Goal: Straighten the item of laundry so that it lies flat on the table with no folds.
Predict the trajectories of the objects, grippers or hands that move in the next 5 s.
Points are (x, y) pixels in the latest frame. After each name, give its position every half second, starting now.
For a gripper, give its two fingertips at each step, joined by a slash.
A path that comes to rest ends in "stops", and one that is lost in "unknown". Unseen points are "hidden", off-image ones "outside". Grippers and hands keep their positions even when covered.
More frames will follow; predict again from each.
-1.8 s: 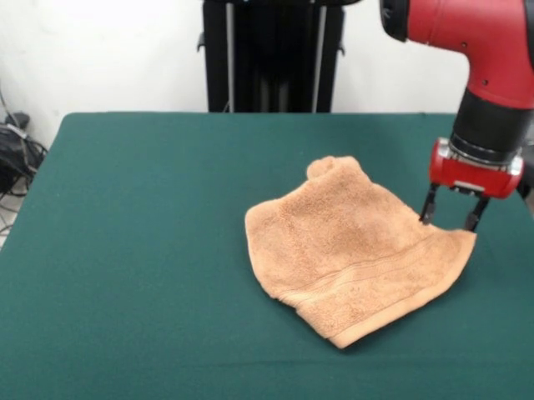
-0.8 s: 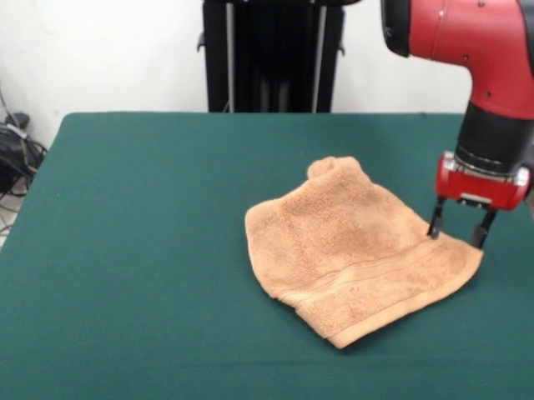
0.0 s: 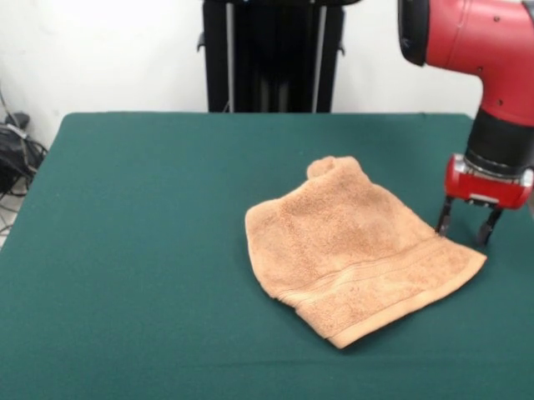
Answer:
red and black robot gripper: (441, 235)/(481, 245) (432, 237)/(470, 248) (430, 239)/(467, 250) (430, 241)/(467, 250) (430, 241)/(468, 250) (430, 242)/(468, 251) (431, 243)/(469, 251) (431, 244)/(470, 252) (430, 247)/(471, 253) (430, 252)/(472, 255) (433, 256)/(472, 256)

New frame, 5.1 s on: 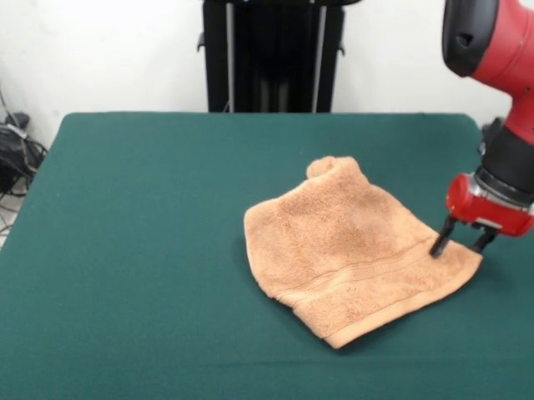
orange towel: (346, 253) (340, 255) (338, 255) (360, 246) (423, 224) (451, 217) (455, 218) (454, 216) (449, 214) (446, 217) (435, 222)
red and black robot gripper: (434, 256)/(472, 256) (438, 281)/(460, 275) (438, 287)/(457, 279) (470, 232)/(492, 224) (514, 155)/(522, 149) (532, 124)/(532, 118) (532, 123)/(532, 118) outside (468, 69)/(491, 67) (462, 76)/(484, 76) (417, 96)/(436, 98)

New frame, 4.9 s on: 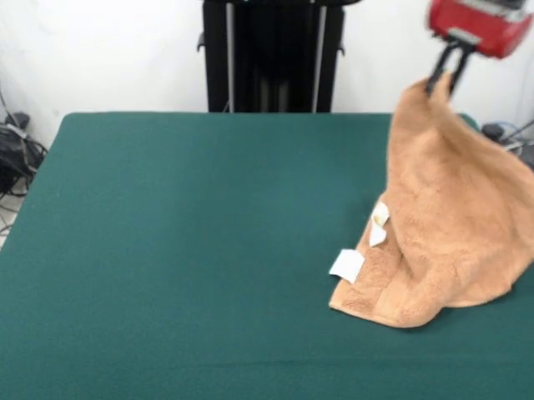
orange towel: (441, 223) (378, 216) (325, 212) (323, 222) (314, 225) (301, 227) (286, 230) (276, 235) (272, 239) (271, 245) (268, 250)
red and black robot gripper: (428, 94)/(447, 96) (317, 113)/(335, 116) (225, 128)/(244, 134) (218, 145)/(236, 149) (203, 157)/(221, 161) (188, 166)/(207, 168) (169, 177)/(189, 178) (156, 189)/(177, 190) (150, 200)/(172, 202) (150, 219)/(172, 220) (146, 238)/(170, 238)

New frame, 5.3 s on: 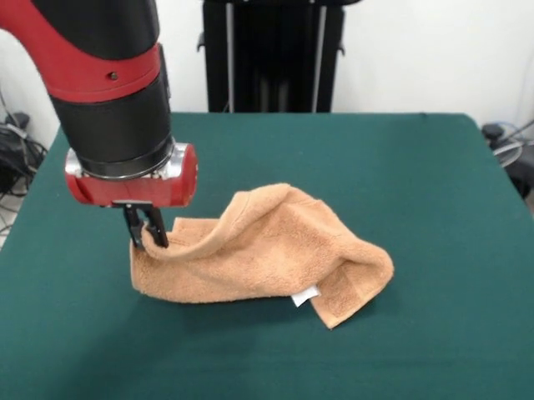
orange towel: (265, 253) (251, 265) (236, 280) (228, 288) (222, 296) (217, 307) (214, 318) (214, 330) (216, 333) (213, 338) (212, 347)
red and black robot gripper: (139, 248)/(164, 248) (123, 264)/(148, 262) (106, 276)/(132, 273) (102, 269)/(129, 265) (106, 271)/(134, 266) (96, 289)/(125, 284) (88, 308)/(118, 303) (98, 327)/(130, 321) (111, 329)/(145, 322) (107, 326)/(140, 319) (106, 328)/(140, 321)

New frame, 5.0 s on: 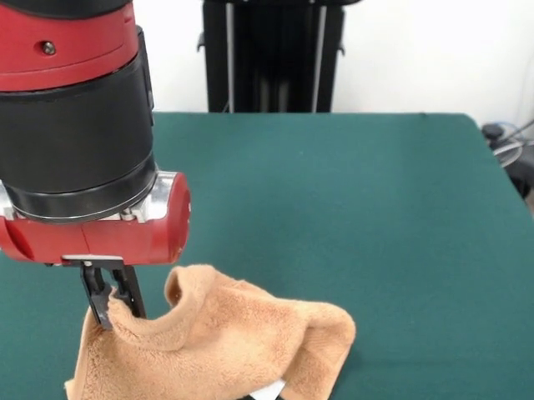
orange towel: (212, 347) (215, 356) (219, 365) (205, 383) (157, 355) (201, 330) (189, 314) (201, 302) (209, 294) (213, 288) (220, 282)
red and black robot gripper: (106, 328)/(140, 321) (118, 338)/(152, 326) (129, 348)/(164, 333) (108, 370)/(148, 346) (106, 295)/(146, 277) (128, 221)/(170, 220) (130, 185)/(166, 178) (163, 159)/(196, 152) (182, 140)/(214, 135) (199, 129)/(230, 124) (228, 118)/(256, 113)

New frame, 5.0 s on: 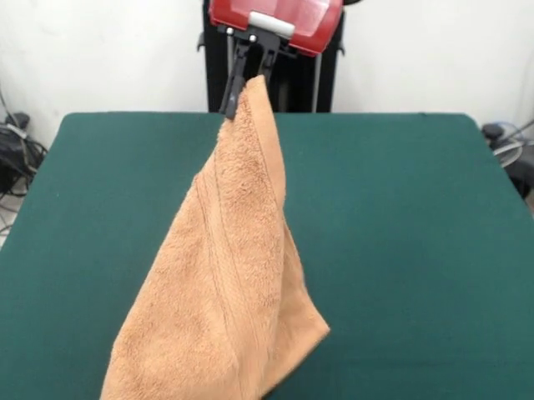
orange towel: (220, 282) (228, 276) (238, 269) (253, 262) (270, 261) (279, 260) (286, 253) (308, 239) (329, 232) (336, 233) (330, 237)
red and black robot gripper: (228, 118)/(256, 113) (254, 104)/(282, 99) (282, 97)/(310, 93) (298, 92)/(325, 88) (331, 90)/(358, 86) (355, 94)/(381, 91) (370, 93)/(396, 90) (393, 88)/(418, 86) (412, 86)/(437, 84) (412, 89)/(438, 86) (395, 91)/(421, 88)

